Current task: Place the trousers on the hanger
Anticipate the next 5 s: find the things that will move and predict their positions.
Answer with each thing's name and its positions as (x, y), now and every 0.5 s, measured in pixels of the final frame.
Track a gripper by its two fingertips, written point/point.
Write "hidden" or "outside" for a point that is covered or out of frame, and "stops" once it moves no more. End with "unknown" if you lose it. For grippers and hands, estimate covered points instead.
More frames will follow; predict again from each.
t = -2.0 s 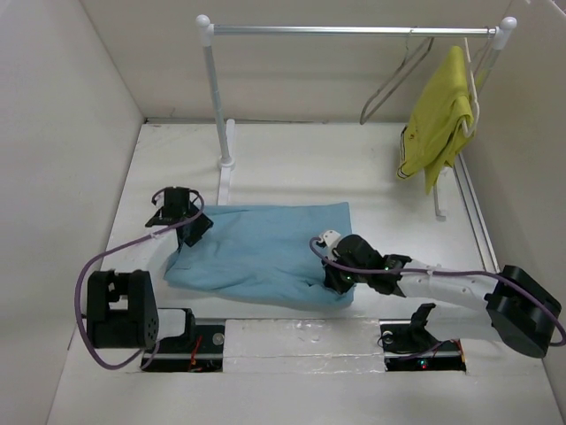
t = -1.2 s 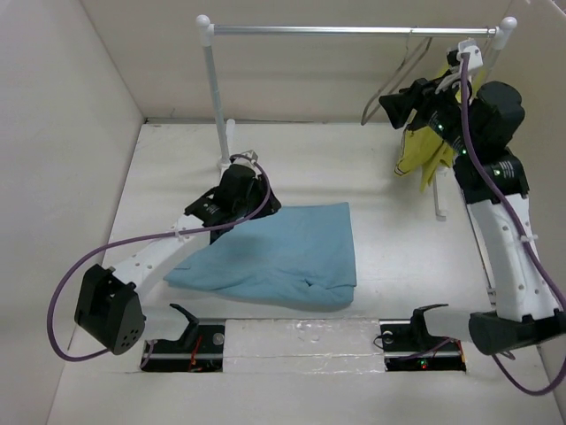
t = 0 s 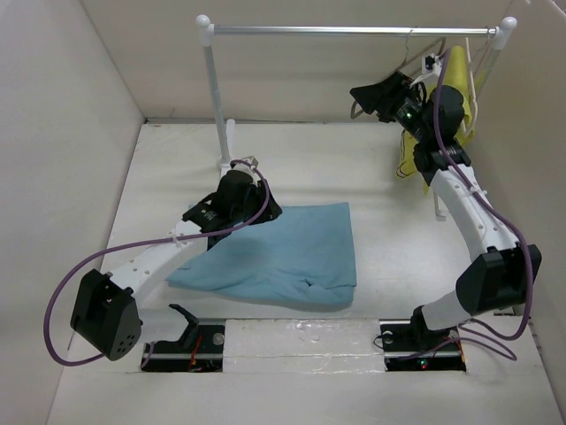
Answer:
grey hanger: (398, 75) (393, 68) (387, 59) (376, 100) (356, 141) (347, 151) (347, 164) (352, 198) (355, 245) (363, 259) (362, 260)
robot's left gripper: (269, 212)/(281, 210) (269, 212)/(280, 210) (280, 183)/(293, 181) (305, 143)/(319, 142) (340, 162)/(352, 162) (347, 161)/(352, 161) (344, 174)/(351, 174) (342, 198)/(344, 198) (353, 246)/(355, 246) (363, 266)/(365, 265) (350, 270)/(352, 268)
robot's right gripper: (352, 89)/(364, 94) (351, 97)/(354, 98) (361, 103)/(362, 103) (357, 147)/(358, 147) (347, 184)/(348, 184) (341, 194)/(342, 193) (342, 204)/(344, 204) (346, 218)/(360, 214) (369, 232)/(369, 232) (375, 242)/(375, 242) (365, 255)/(368, 253)

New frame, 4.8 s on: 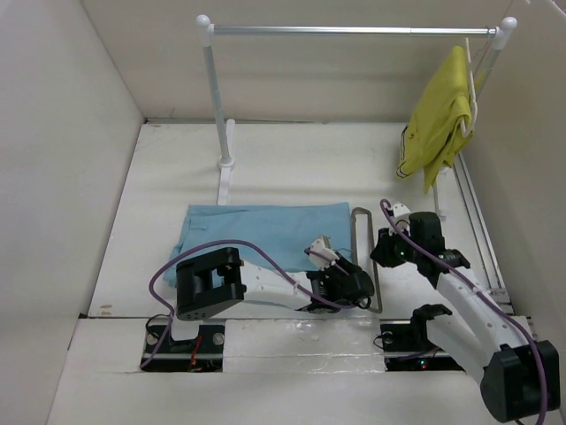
light blue folded trousers: (266, 253) (266, 252) (266, 252) (267, 253) (272, 254) (287, 259) (293, 255) (291, 254) (291, 254) (291, 253) (296, 247)
grey hanger: (364, 260) (358, 260) (355, 260) (352, 260) (352, 260) (344, 260) (331, 254) (323, 250) (325, 249) (326, 247) (325, 243)
robot's left gripper: (356, 269)/(359, 267) (346, 271)/(348, 269) (346, 271)/(348, 269) (343, 273)/(345, 272) (344, 269)/(346, 268) (332, 273)/(335, 271) (319, 265)/(322, 263) (318, 262)/(321, 261) (320, 260)/(323, 259) (322, 259)/(325, 258) (316, 251)/(320, 251)
robot's right gripper: (370, 255)/(372, 254) (358, 250)/(362, 248) (347, 258)/(354, 255) (342, 259)/(348, 256) (359, 259)/(359, 259) (375, 259)/(375, 259) (384, 255)/(384, 255) (373, 241)/(389, 238) (363, 285)/(378, 281) (354, 287)/(364, 286) (377, 257)/(377, 257)

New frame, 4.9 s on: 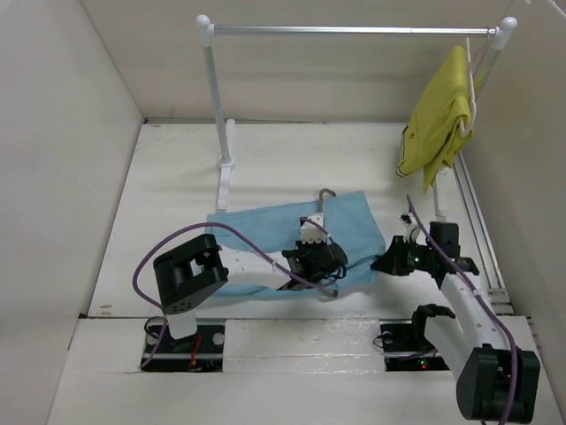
light blue folded trousers: (295, 247) (299, 247) (298, 248) (294, 249) (294, 250) (294, 251) (300, 251) (309, 254) (316, 258) (317, 259) (308, 258)
grey hanger: (326, 243) (312, 240) (298, 239) (291, 240) (291, 242) (292, 243) (297, 245) (305, 248) (311, 250) (316, 250) (318, 240)
robot's left gripper: (319, 252)/(322, 252) (301, 248)/(304, 248) (292, 249)/(295, 248) (287, 252)/(290, 252) (288, 254)/(291, 253) (288, 254)/(291, 254) (287, 256)/(291, 256) (296, 257)/(299, 257) (303, 259)/(306, 258) (313, 258)/(317, 258) (314, 246)/(317, 246)
robot's right gripper: (371, 265)/(371, 265) (386, 258)/(386, 258) (386, 273)/(386, 273) (368, 235)/(385, 229) (351, 234)/(354, 233) (349, 225)/(363, 221) (355, 227)/(355, 227) (373, 233)/(373, 233) (389, 241)/(389, 241) (383, 243)/(385, 243) (369, 218)/(376, 213)

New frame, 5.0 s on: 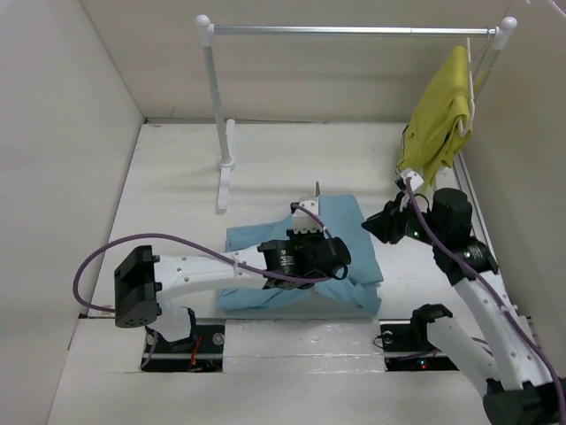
light blue folded trousers: (307, 258) (309, 257) (312, 257) (310, 251) (310, 242) (305, 222) (324, 172) (345, 135) (365, 135) (360, 135) (349, 105)
grey hanger: (317, 239) (328, 227) (332, 229) (325, 224) (325, 217) (312, 178) (324, 119) (344, 78) (360, 78) (362, 79) (357, 67)
robot's left gripper: (315, 241)/(319, 241) (324, 224)/(328, 224) (328, 228)/(332, 228) (323, 232)/(326, 232) (304, 195)/(320, 191) (279, 186)/(295, 182) (267, 210)/(280, 205) (270, 217)/(283, 213) (272, 219)/(286, 215) (277, 222)/(292, 217) (281, 206)/(308, 201)
robot's right gripper: (362, 222)/(366, 219) (312, 264)/(320, 250) (306, 264)/(317, 257) (316, 268)/(317, 268) (325, 249)/(326, 249) (323, 204)/(324, 203) (340, 142)/(341, 142) (380, 92)/(381, 92) (392, 90)/(393, 90) (388, 103)/(393, 104) (393, 108)/(414, 104)

